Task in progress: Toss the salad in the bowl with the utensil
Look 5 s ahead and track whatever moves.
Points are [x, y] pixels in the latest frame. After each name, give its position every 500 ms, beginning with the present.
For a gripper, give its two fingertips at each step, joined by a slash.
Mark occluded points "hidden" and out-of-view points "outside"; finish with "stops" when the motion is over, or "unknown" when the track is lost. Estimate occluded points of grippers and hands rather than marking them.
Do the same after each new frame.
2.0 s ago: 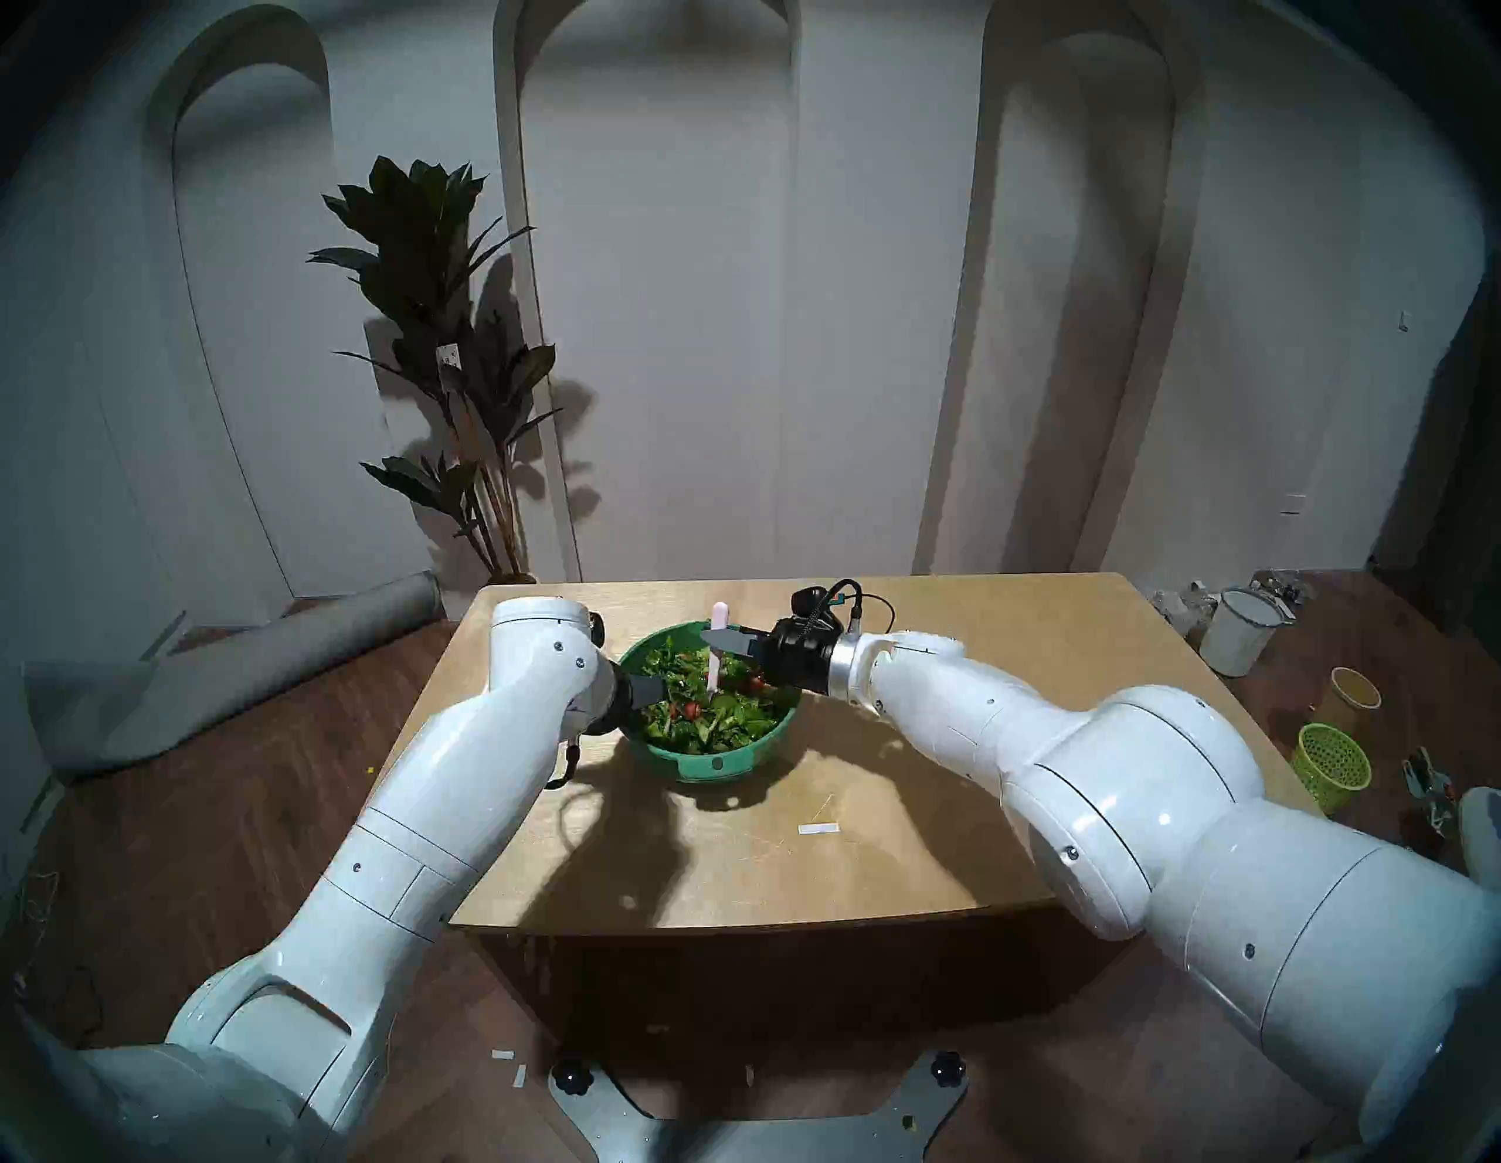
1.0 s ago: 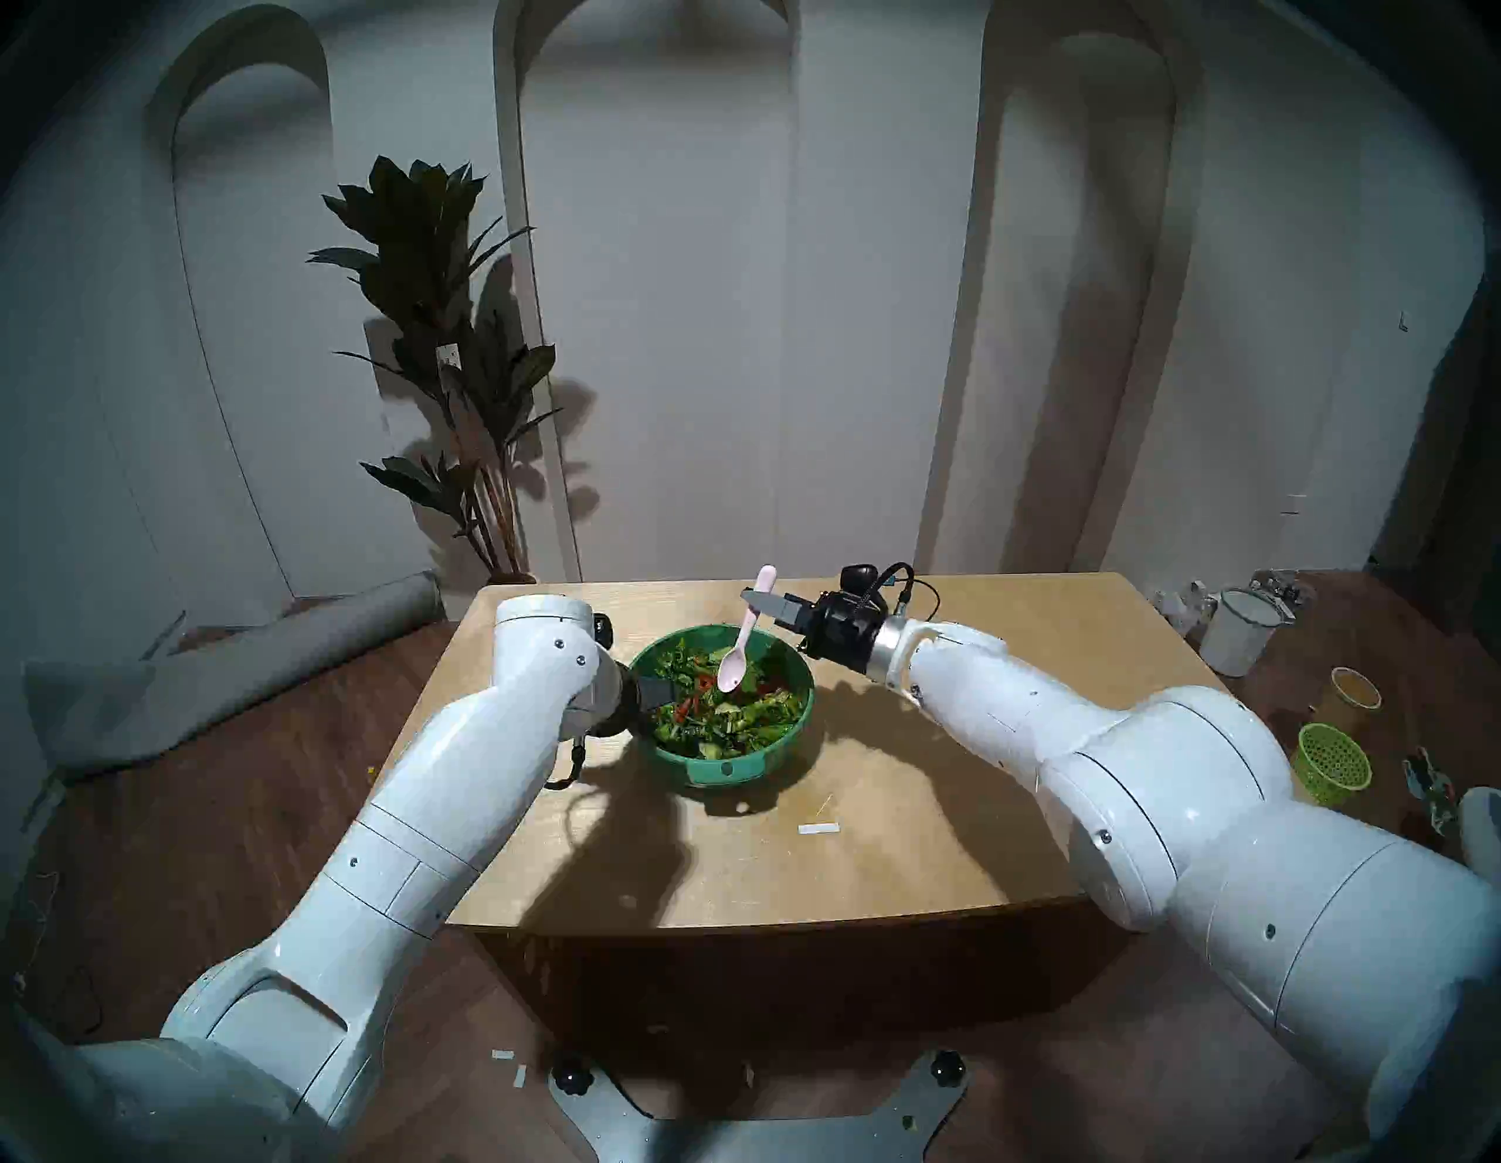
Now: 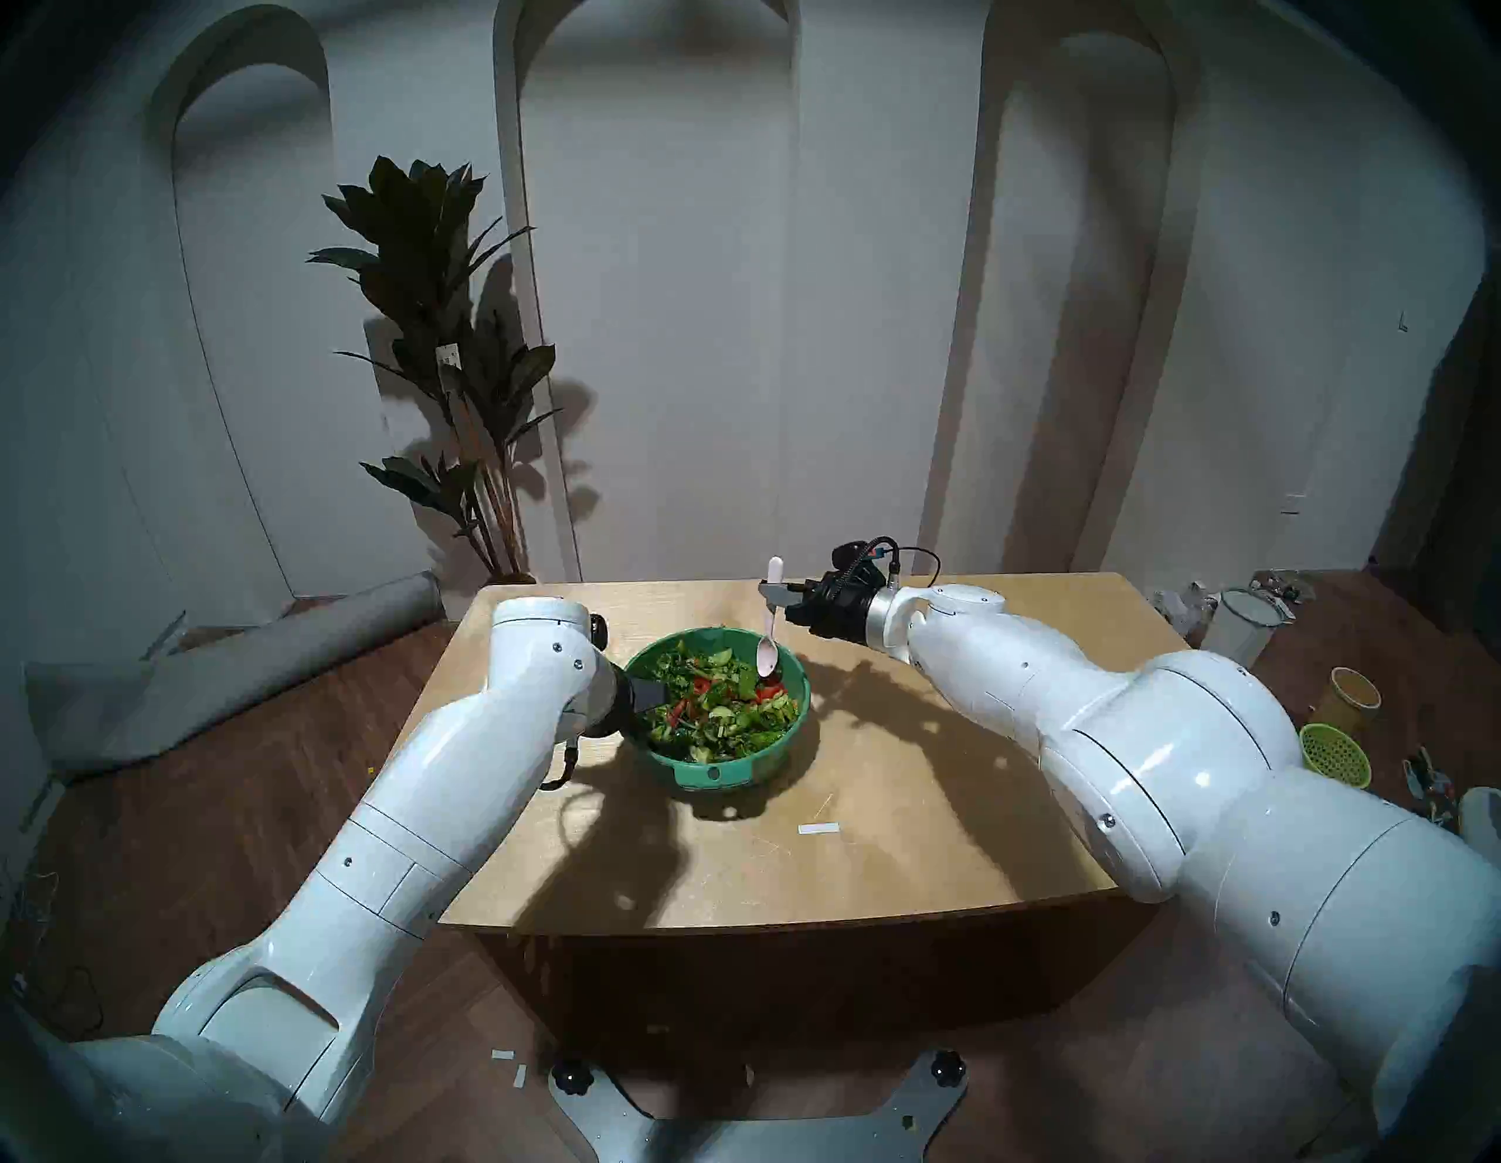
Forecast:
pink plastic spoon: [772, 619] [753, 619] [726, 640] [714, 654] [720, 642] [729, 624] [727, 612] [718, 647] [721, 684] [723, 711] [726, 709]
robot's right gripper: [756, 590]/[755, 590] [734, 596]/[733, 596] [703, 619]/[702, 620] [689, 632]/[688, 632] [688, 621]/[687, 621] [716, 589]/[715, 589] [703, 577]/[703, 578] [693, 623]/[693, 625] [690, 668]/[690, 670] [700, 696]/[700, 698] [695, 693]/[694, 694]

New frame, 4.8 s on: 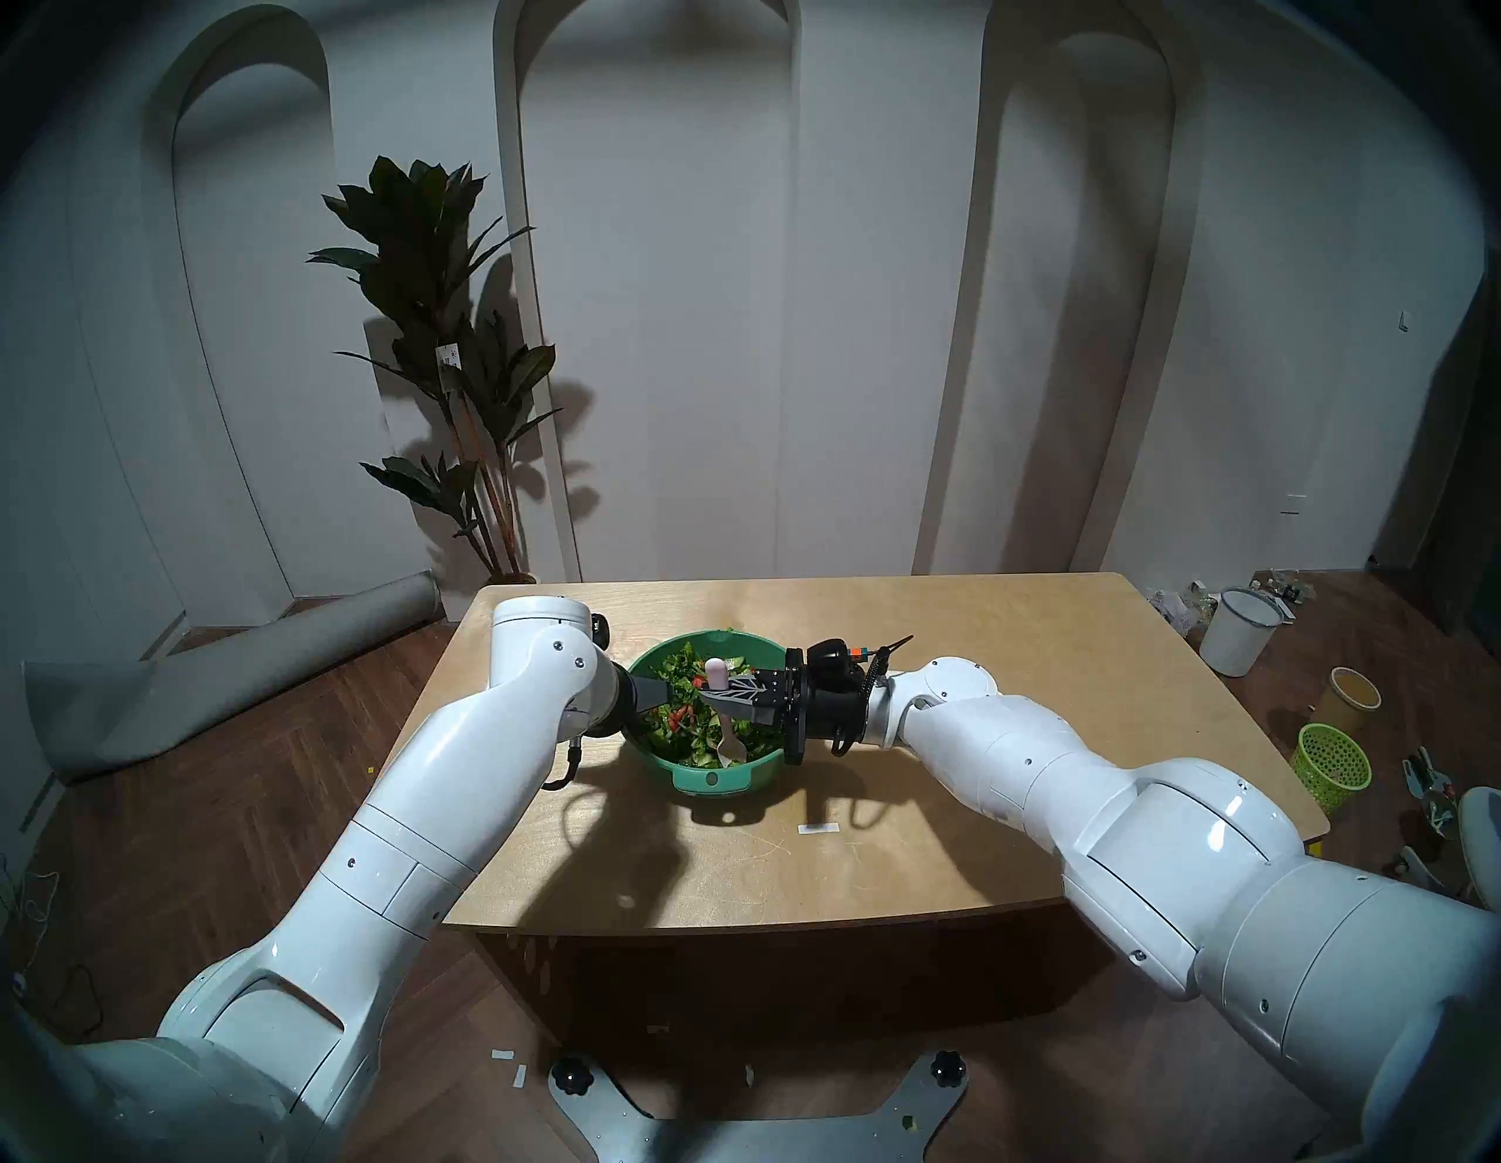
pink plastic spoon: [725, 715] [727, 699] [741, 668] [734, 619] [699, 567] [713, 587] [715, 627] [712, 667] [701, 682] [729, 661] [737, 617]
robot's right gripper: [696, 697]/[695, 699] [699, 679]/[699, 681] [715, 651]/[714, 653] [706, 598]/[705, 599] [677, 529]/[676, 530] [696, 554]/[695, 554] [701, 592]/[701, 593] [691, 642]/[690, 643] [677, 655]/[676, 655] [709, 637]/[708, 638] [727, 595]/[726, 596]

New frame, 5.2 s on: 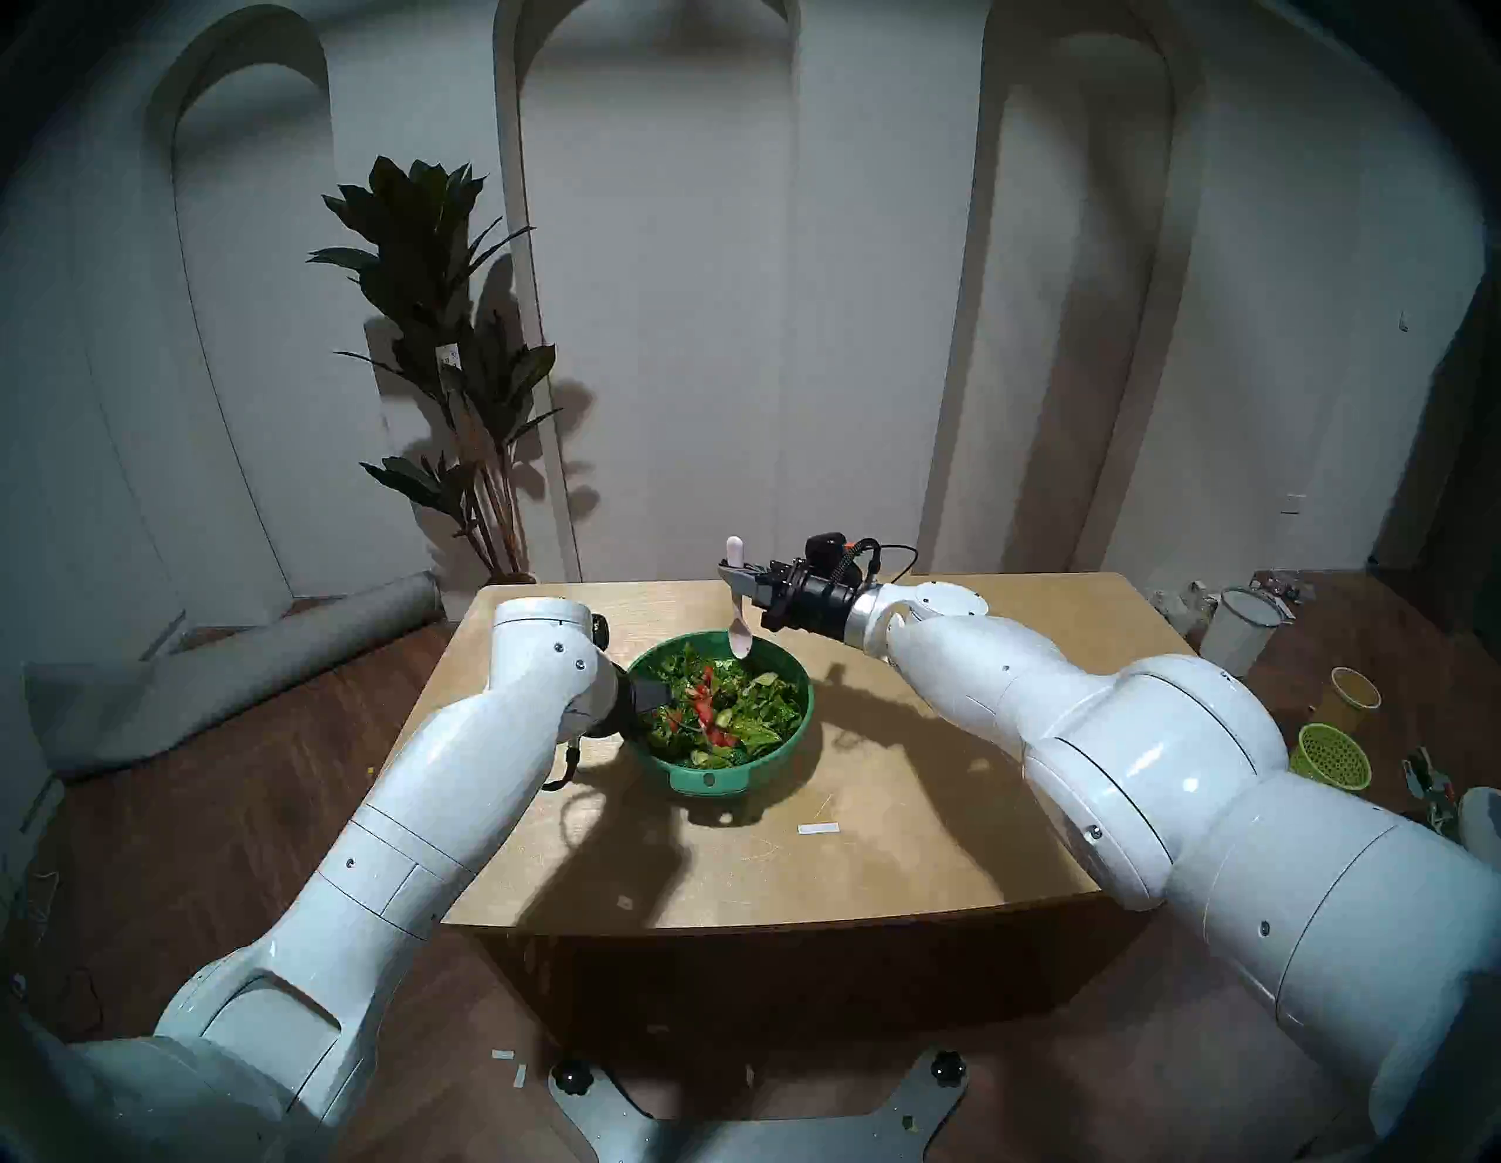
pink plastic spoon: [739, 598] [687, 593] [678, 650] [698, 655] [738, 651] [763, 633] [755, 642] [747, 648] [742, 638] stops
robot's right gripper: [717, 573]/[716, 574] [666, 565]/[665, 565] [654, 627]/[653, 628] [675, 633]/[673, 634] [727, 634]/[726, 635] [753, 594]/[752, 594] [749, 598]/[749, 598] [714, 631]/[713, 632] [684, 624]/[683, 625] [699, 609]/[698, 610] [744, 582]/[743, 583]

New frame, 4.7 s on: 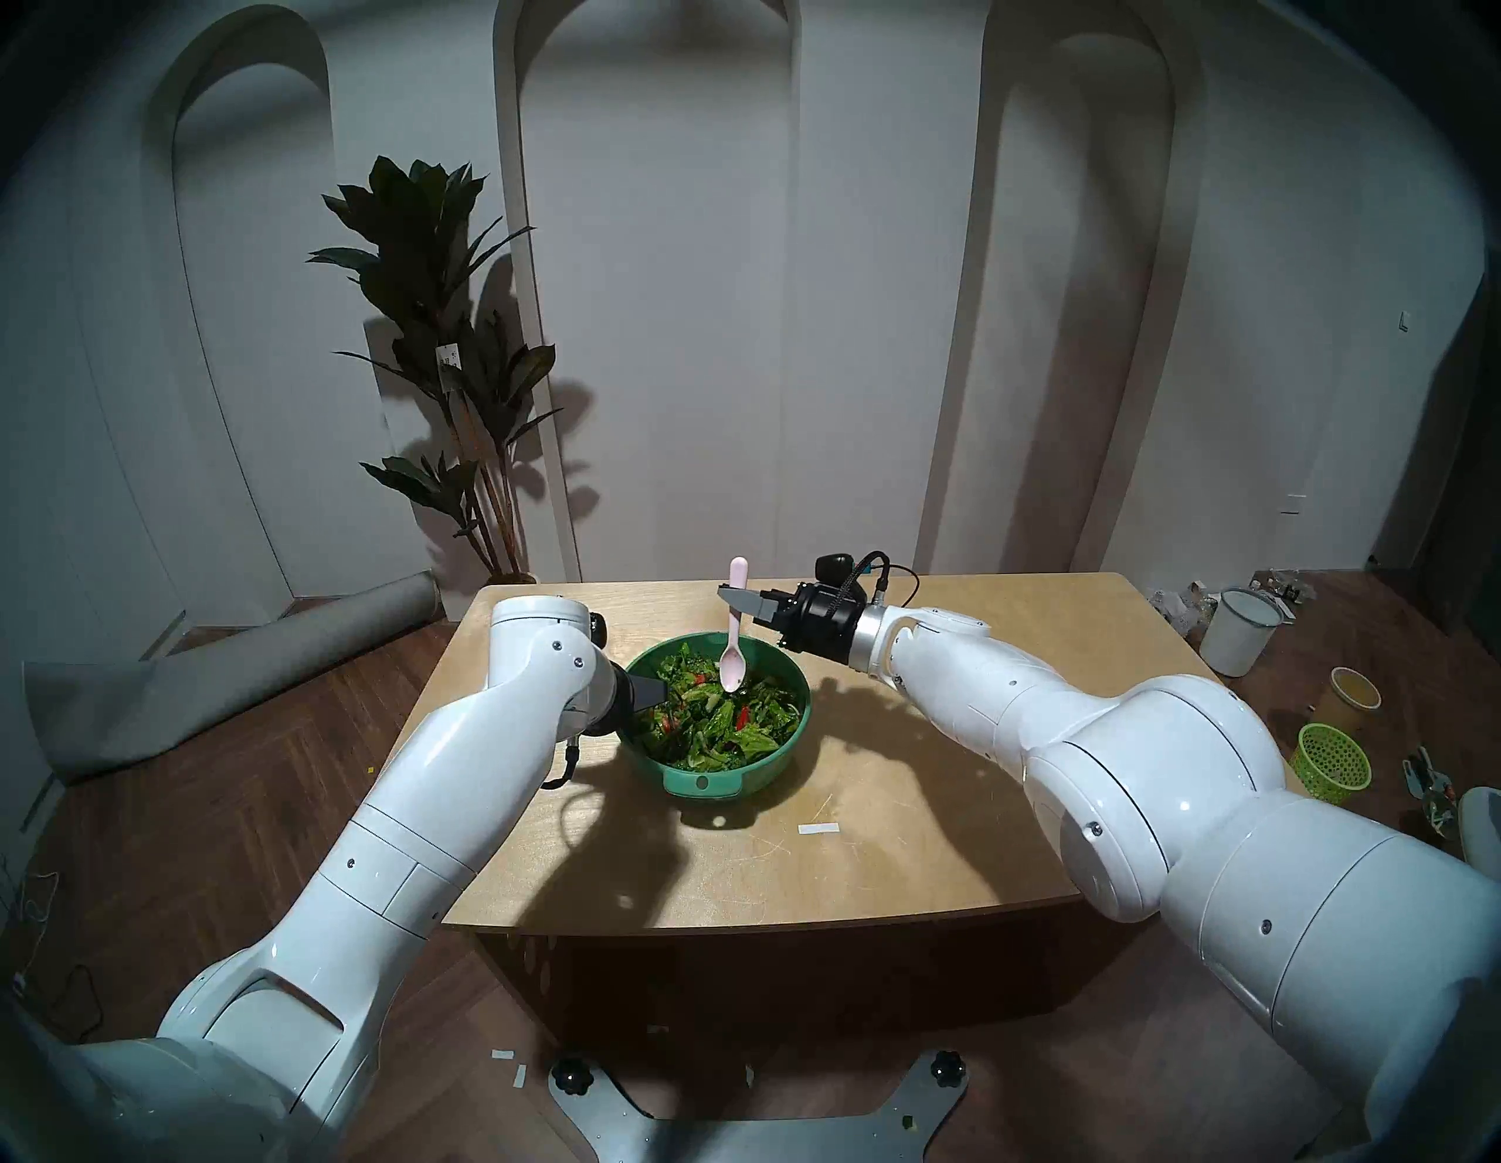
pink plastic spoon: [734, 624] [749, 637] [744, 650] [712, 657] [721, 640] [747, 564] [781, 558] [812, 558] [836, 558] stops
robot's left gripper: [619, 707]/[621, 707] [619, 707]/[621, 707] [618, 707]/[620, 707] [619, 707]/[621, 707] [624, 708]/[626, 708] [623, 709]/[625, 708] [622, 709]/[624, 709] [620, 709]/[623, 709] [620, 709]/[621, 709] [618, 709]/[620, 709] [589, 715]/[653, 712]
robot's right gripper: [716, 595]/[715, 596] [747, 594]/[747, 594] [723, 636]/[722, 636] [686, 632]/[685, 632] [696, 610]/[695, 609] [732, 533]/[732, 533] [777, 518]/[777, 518] [806, 530]/[806, 529] [850, 524]/[850, 523] [836, 532]/[836, 531] [822, 535]/[822, 534]

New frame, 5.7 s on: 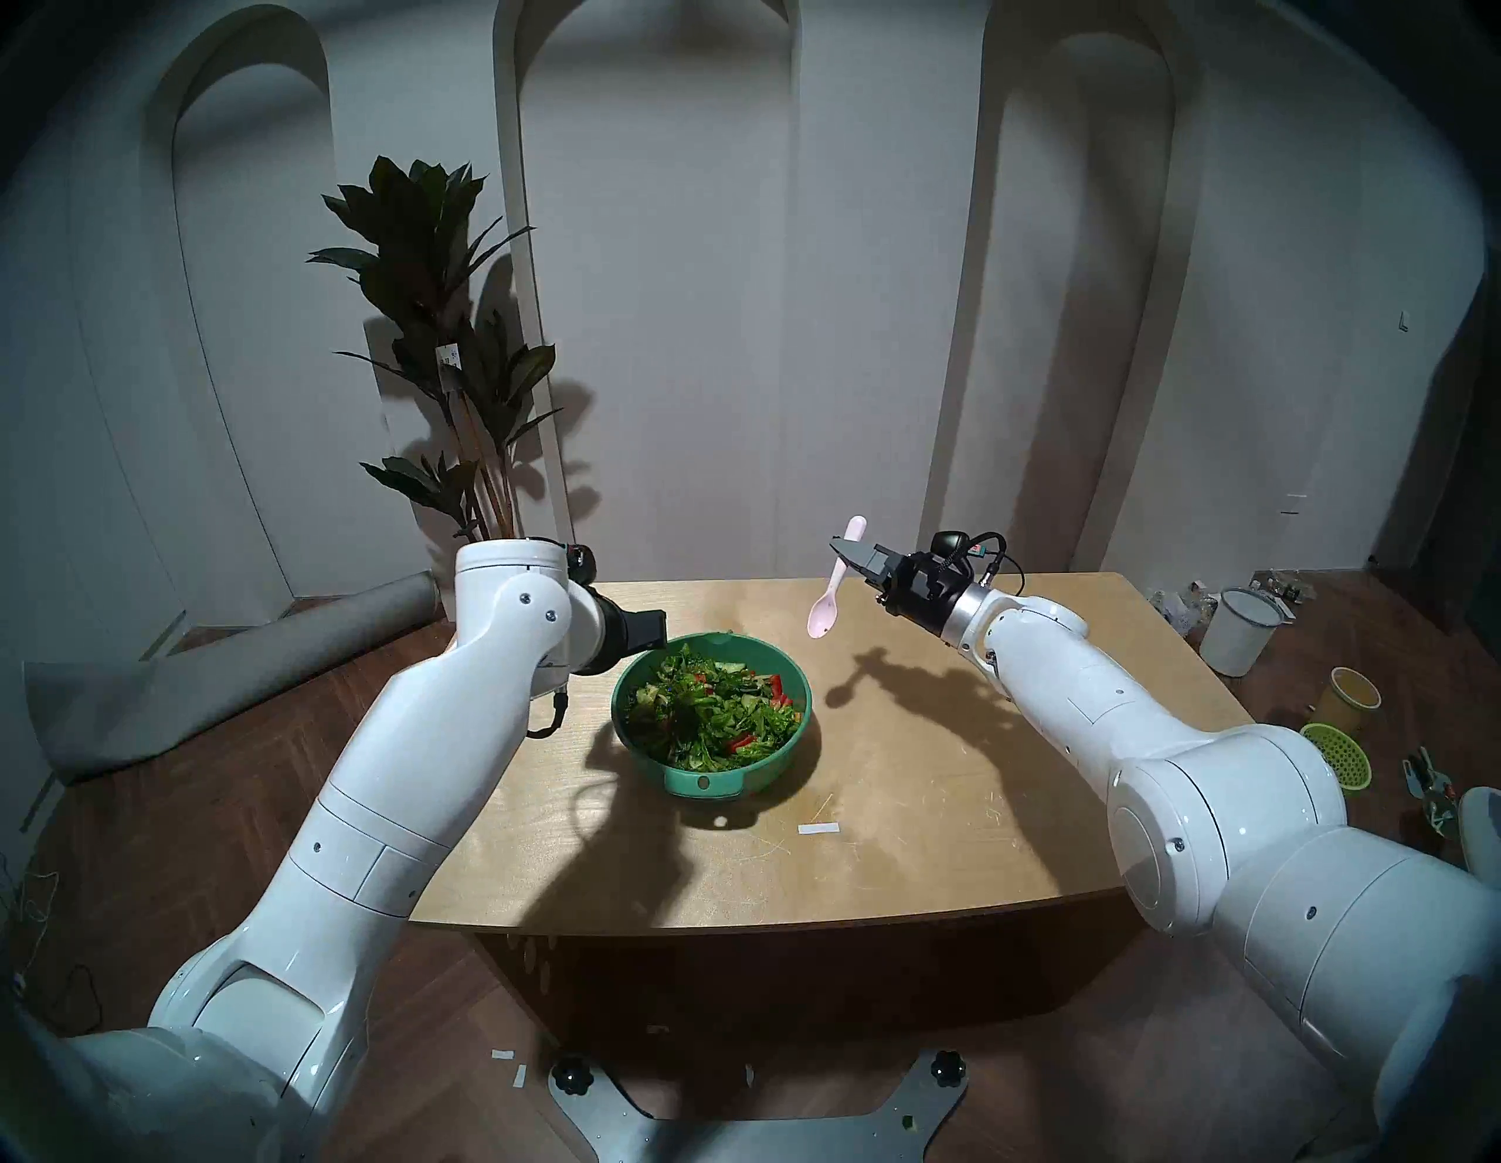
pink plastic spoon: [837, 577] [819, 591] [804, 600] [804, 587] [811, 582] [823, 583] [818, 594] [808, 611] [823, 628] [833, 640] [834, 647]
robot's left gripper: [586, 642]/[652, 636] [577, 627]/[644, 622] [564, 629]/[633, 622] [555, 631]/[624, 624] [557, 634]/[626, 627] [570, 633]/[639, 625] [566, 635]/[634, 625] [556, 637]/[625, 625] [558, 636]/[627, 622] [528, 630]/[600, 618] [491, 626]/[563, 614]
robot's right gripper: [829, 546]/[828, 546] [822, 586]/[821, 585] [797, 568]/[796, 568] [800, 548]/[799, 548] [809, 569]/[808, 568] [828, 566]/[827, 565] [818, 552]/[817, 552] [803, 582]/[802, 581] [823, 598]/[821, 597] [835, 609]/[833, 608] [837, 618]/[836, 616]

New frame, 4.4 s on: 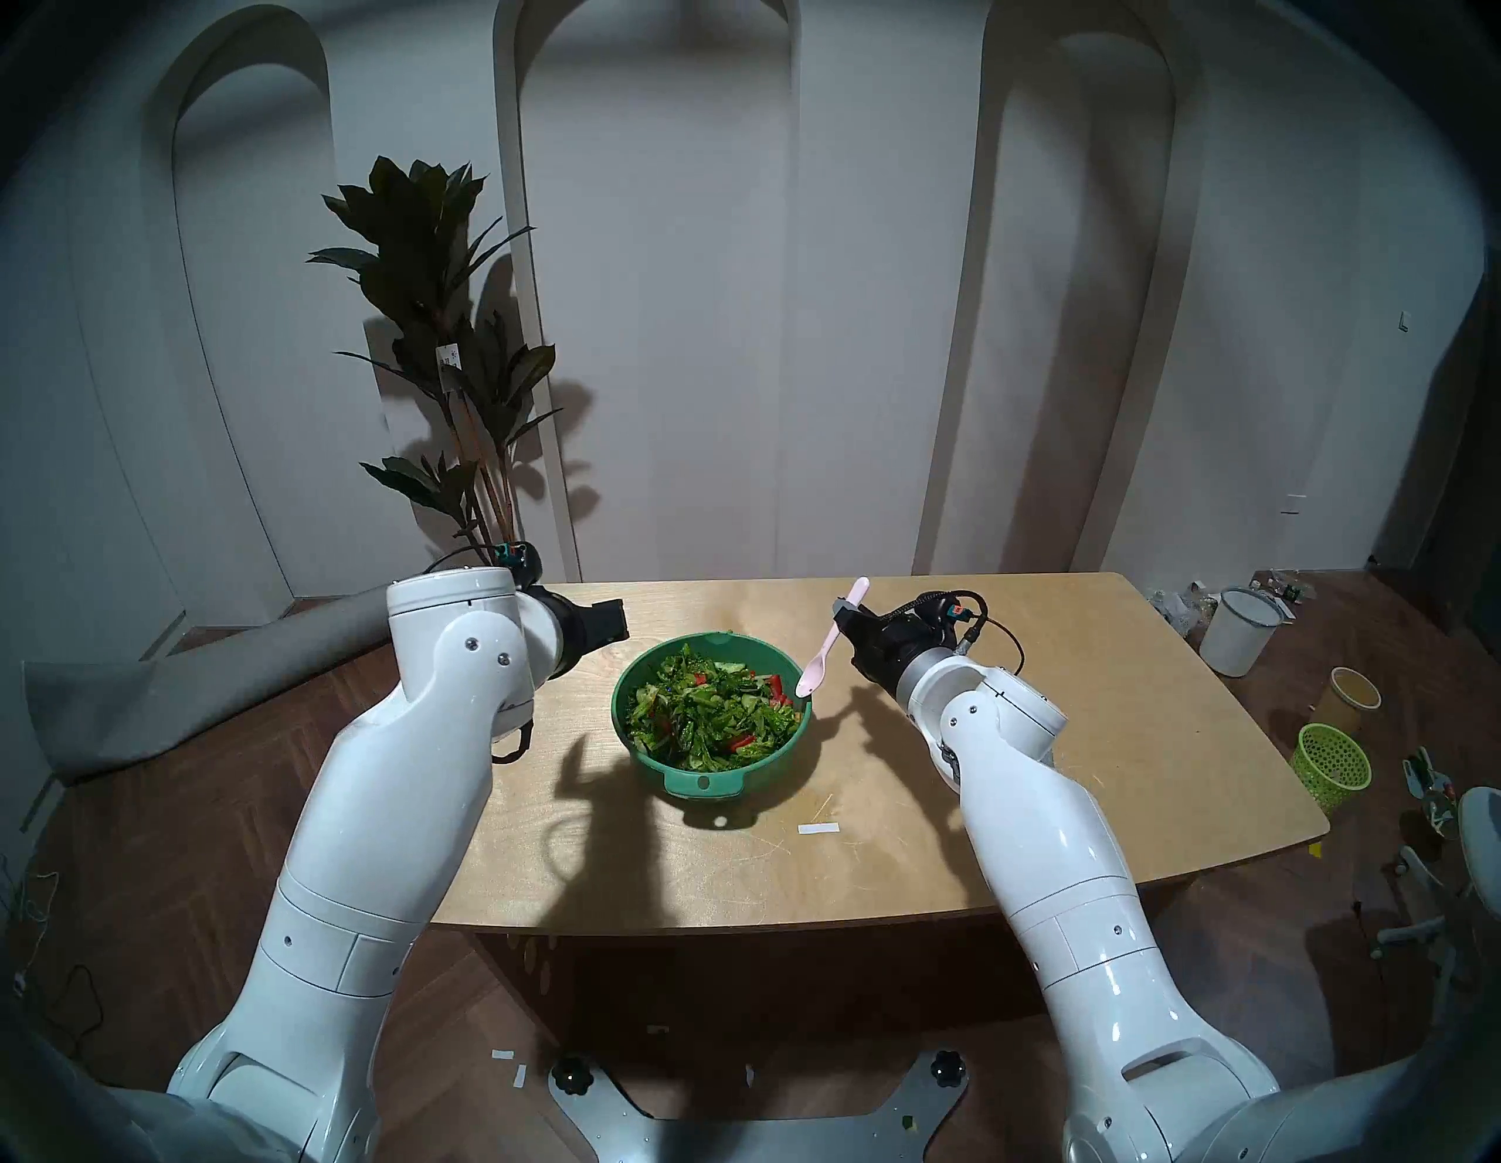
pink plastic spoon: [833, 638] [835, 647] [830, 645] [822, 650] [814, 648] [807, 637] [801, 631] [797, 630] [796, 629] [790, 631] [779, 638]
robot's left gripper: [537, 631]/[608, 619] [504, 627]/[576, 615] [461, 602]/[528, 587] [457, 576]/[522, 567] [453, 556]/[518, 551] stops
robot's right gripper: [833, 608]/[832, 607] [837, 616]/[836, 615] [834, 616]/[833, 615] [820, 618]/[819, 617] [824, 617]/[823, 616] [801, 613]/[800, 612] [808, 592]/[807, 591] [790, 602]/[788, 601] [787, 602]/[786, 602] [789, 598]/[788, 598] [771, 609]/[770, 609]

